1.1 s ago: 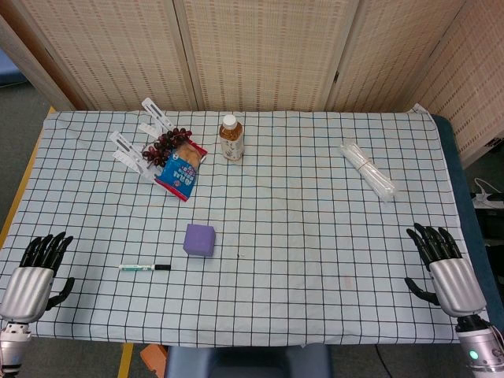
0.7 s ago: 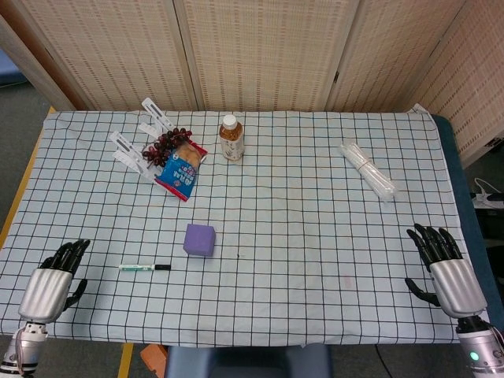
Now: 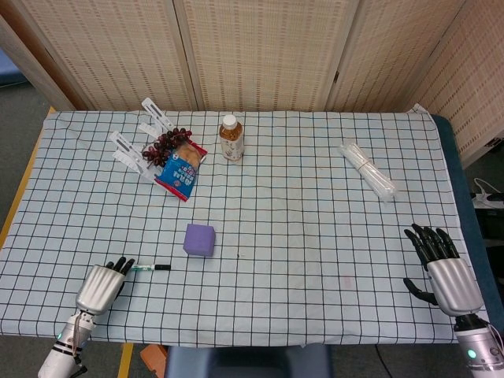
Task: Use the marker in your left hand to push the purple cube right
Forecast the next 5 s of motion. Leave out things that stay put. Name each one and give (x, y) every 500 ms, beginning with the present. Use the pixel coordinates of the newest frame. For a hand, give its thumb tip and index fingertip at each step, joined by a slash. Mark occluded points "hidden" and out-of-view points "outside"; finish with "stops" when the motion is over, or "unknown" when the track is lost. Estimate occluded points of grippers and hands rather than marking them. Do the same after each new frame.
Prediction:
marker with black cap: (145, 268) (145, 268) (145, 268) (146, 267) (144, 261) (137, 247) (142, 236) (164, 237) (186, 241) (208, 243) (231, 247)
purple cube: (199, 240) (199, 240) (199, 240) (199, 240) (199, 240) (199, 240) (199, 240) (202, 241) (226, 245) (247, 248) (270, 253)
left robot hand: (124, 283)/(133, 260) (133, 272)/(140, 257) (137, 270)/(143, 257) (136, 269)/(141, 256) (133, 264)/(139, 252) (125, 251)/(130, 238) (130, 240)/(136, 228) (152, 240)/(159, 228) (175, 243)/(183, 232) (198, 244)/(207, 234) (222, 247)/(231, 238)
right robot hand: (405, 280)/(406, 231) (405, 281)/(404, 232) (404, 283)/(402, 233) (401, 287)/(398, 237) (402, 286)/(399, 236) (403, 285)/(401, 236) (404, 283)/(402, 234) (406, 283)/(404, 234) (411, 284)/(411, 233) (415, 287)/(416, 235) (419, 288)/(421, 236)

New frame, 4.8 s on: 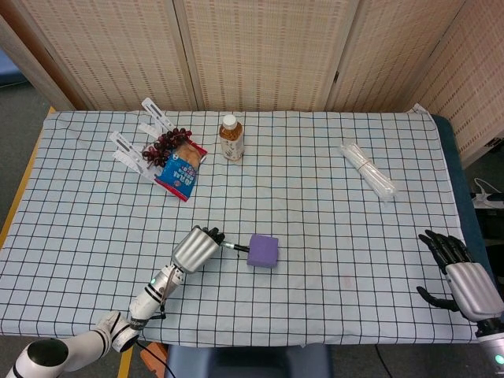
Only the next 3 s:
marker with black cap: (224, 244) (245, 252) (261, 251) (276, 253) (273, 256) (209, 252) (163, 243)
purple cube: (263, 251) (284, 257) (299, 256) (313, 254) (319, 254) stops
left robot hand: (215, 245)/(224, 235) (237, 252)/(246, 244) (253, 251)/(261, 244) (269, 253)/(278, 245) (266, 256)/(274, 247) (200, 254)/(207, 244) (158, 250)/(166, 235)
right robot hand: (418, 288)/(420, 235) (422, 289)/(424, 236) (428, 290)/(431, 236) (431, 289)/(435, 235) (430, 288)/(434, 235) (418, 292)/(418, 239) (409, 294)/(407, 242)

